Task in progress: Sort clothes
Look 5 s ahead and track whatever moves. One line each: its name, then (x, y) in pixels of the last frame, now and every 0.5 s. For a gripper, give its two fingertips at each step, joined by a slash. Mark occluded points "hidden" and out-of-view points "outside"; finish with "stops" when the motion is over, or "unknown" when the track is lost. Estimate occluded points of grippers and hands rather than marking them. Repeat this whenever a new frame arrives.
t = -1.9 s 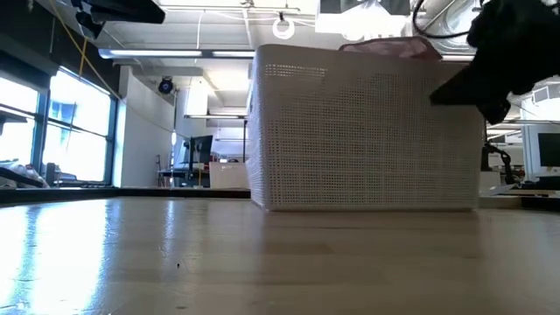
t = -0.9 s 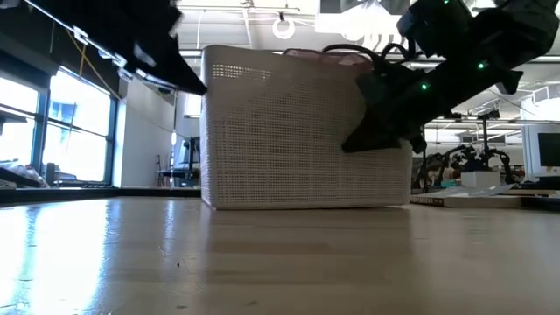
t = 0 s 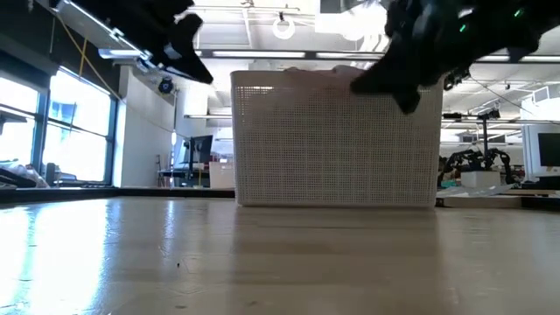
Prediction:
white perforated laundry basket: (336, 138) (332, 139) (265, 138) (222, 137) (227, 137) (242, 138) (248, 138) stops
left gripper: (209, 83)/(213, 79) (203, 79)/(207, 75) (192, 64)/(196, 60) (150, 81)/(154, 78) (137, 123)/(143, 120) (161, 88)/(166, 84) (150, 46)/(153, 40) (143, 45)/(145, 39) (147, 64)/(149, 57) (148, 75)/(149, 68) (148, 85)/(149, 79)
right gripper: (353, 92)/(350, 86) (414, 124)/(411, 120) (429, 118)/(425, 115) (429, 89)/(425, 85) (433, 74)/(430, 69) (441, 69)/(437, 63) (463, 38)/(461, 32) (489, 10)/(487, 5) (485, 21)/(483, 16) (465, 48)/(464, 42) (445, 76)/(445, 68)

